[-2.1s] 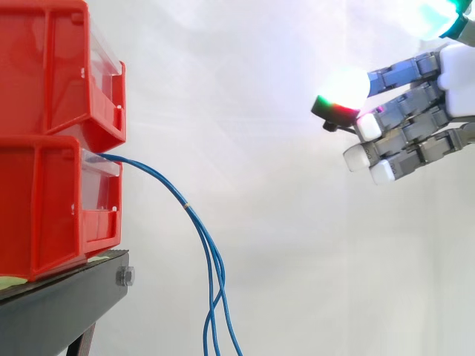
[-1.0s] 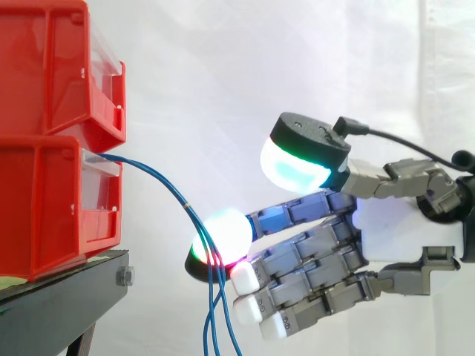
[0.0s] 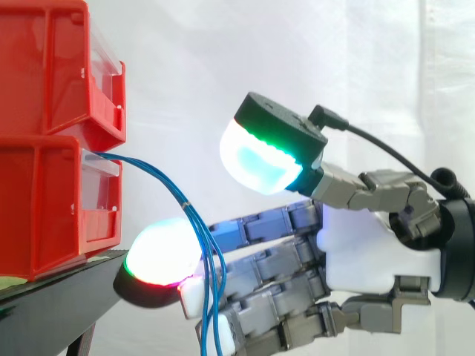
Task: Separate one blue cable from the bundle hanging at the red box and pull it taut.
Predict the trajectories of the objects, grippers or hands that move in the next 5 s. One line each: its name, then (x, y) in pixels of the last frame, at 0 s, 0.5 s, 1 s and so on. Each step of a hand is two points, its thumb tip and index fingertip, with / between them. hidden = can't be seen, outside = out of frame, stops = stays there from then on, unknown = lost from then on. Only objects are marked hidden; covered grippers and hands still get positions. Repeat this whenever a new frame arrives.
blue cable: (197, 221) (203, 218) (213, 211) (236, 197) (246, 195) (241, 198) (238, 201) (237, 201) (239, 199) (239, 196) (238, 195)
blue cable: (202, 222) (208, 220) (217, 212) (240, 196) (250, 197) (245, 198) (240, 203) (238, 203) (240, 200) stops
blue cable with yellow tie: (193, 220) (200, 217) (209, 212) (232, 194) (241, 194) (237, 196) (235, 200) (234, 200) (237, 198) (238, 196) (236, 194)
five-fingered robot hand: (237, 165)/(157, 246) (218, 174)/(160, 231) (212, 162)/(168, 211) (223, 145)/(185, 189) (223, 147)/(197, 191) (224, 142)/(197, 195) (220, 173)/(198, 199) (224, 158)/(198, 200) (224, 155)/(201, 199) (224, 172)/(205, 197) (233, 179)/(207, 196)

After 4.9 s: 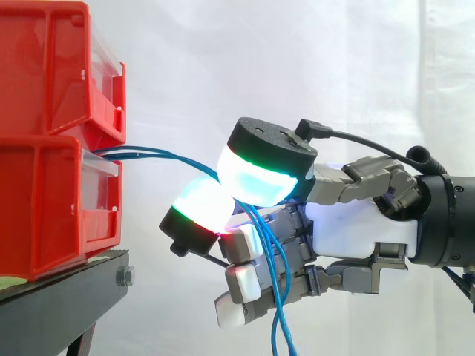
blue cable: (235, 196) (250, 191) (247, 189) (243, 189) (246, 191) (246, 193) (248, 191) (250, 188) (248, 189) (241, 196) (240, 198)
blue cable: (237, 198) (252, 192) (249, 190) (246, 194) (247, 193) (248, 194) (250, 192) (251, 189) (249, 192) (242, 203) (238, 207)
blue cable with yellow tie: (233, 196) (247, 188) (244, 188) (237, 193) (239, 193) (240, 194) (230, 200) (213, 209) (202, 214) stops
five-fingered robot hand: (235, 185)/(205, 197) (228, 154)/(215, 189) (233, 166)/(217, 189) (249, 203)/(219, 197) (233, 172)/(218, 196) (228, 165)/(217, 196) (227, 162)/(219, 195) (226, 152)/(222, 195) (226, 156)/(222, 199) (227, 179)/(220, 211) (229, 186)/(220, 214)

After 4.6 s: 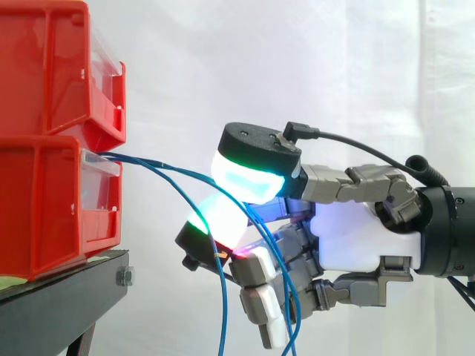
blue cable: (240, 197) (240, 198) (240, 199) (242, 199) (244, 198) (245, 196) (248, 192) (249, 191) (249, 192) stops
blue cable: (240, 205) (238, 207) (235, 208) (236, 209) (238, 209) (240, 206) (237, 202) (215, 213) (213, 214) (206, 217) (204, 218)
five-fingered robot hand: (228, 184)/(220, 214) (230, 187)/(220, 215) (232, 189)/(220, 216) (237, 188)/(223, 216) (241, 187)/(225, 215) (241, 189)/(226, 211) (240, 184)/(225, 206) (242, 183)/(224, 200) (225, 165)/(223, 201) (225, 174)/(223, 205) (227, 171)/(222, 205)

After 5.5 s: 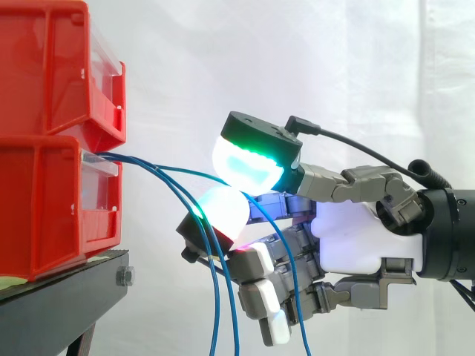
blue cable: (246, 194) (245, 195) (244, 196) (244, 196) (245, 195) (245, 195) (245, 194) (249, 195) (256, 197) (256, 199) (257, 206)
five-fingered robot hand: (229, 173)/(223, 206) (228, 169)/(221, 206) (228, 165)/(220, 206) (228, 165)/(220, 206) (228, 172)/(223, 206) (230, 172)/(223, 206) (231, 171)/(222, 204) (232, 171)/(222, 203) (233, 171)/(223, 203) (235, 173)/(225, 205) (239, 184)/(231, 216)

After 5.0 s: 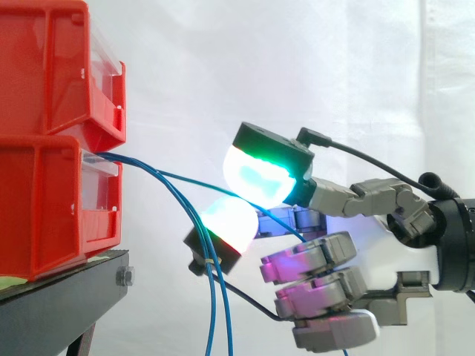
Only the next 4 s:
blue cable: (257, 206) (299, 185) (315, 162) (317, 158) stops
blue cable: (200, 221) (225, 205) (235, 193) stops
five-fingered robot hand: (239, 184)/(231, 216) (308, 173)/(300, 206) (322, 152)/(312, 184) (322, 147)/(311, 179) stops

